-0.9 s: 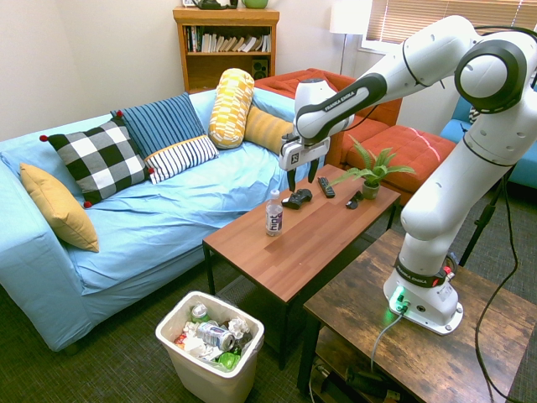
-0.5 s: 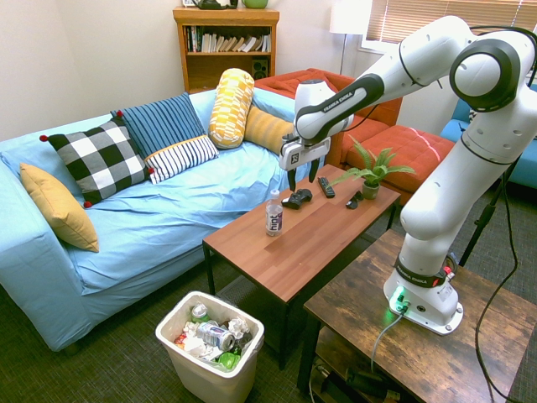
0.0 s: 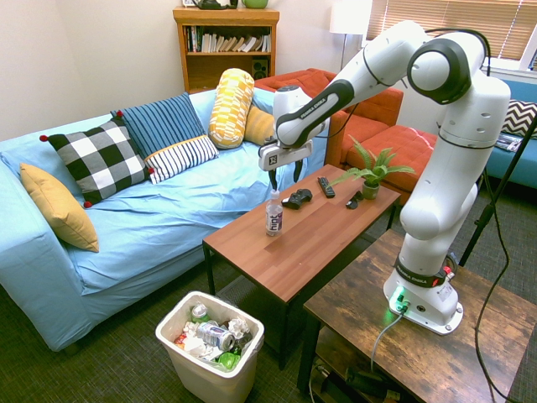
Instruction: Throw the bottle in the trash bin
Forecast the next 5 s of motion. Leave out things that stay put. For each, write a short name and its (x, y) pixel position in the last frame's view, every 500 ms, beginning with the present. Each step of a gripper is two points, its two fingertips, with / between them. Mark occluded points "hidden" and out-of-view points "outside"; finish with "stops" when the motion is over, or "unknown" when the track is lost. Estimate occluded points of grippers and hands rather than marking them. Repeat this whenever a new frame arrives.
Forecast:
clear plastic water bottle: (274, 215) (274, 215) (274, 215) (274, 215) (274, 215) (273, 215) (268, 210) (240, 186) (196, 223) (185, 248) (187, 269)
robot gripper: (275, 191)/(295, 182) (263, 197)/(283, 189) (261, 201)/(281, 193) (261, 204)/(282, 197) (264, 205)/(281, 199) (267, 204)/(278, 200) (264, 199)/(273, 195) (235, 175)/(246, 171) (188, 214)/(198, 206) (178, 238)/(189, 228) (182, 257)/(193, 245)

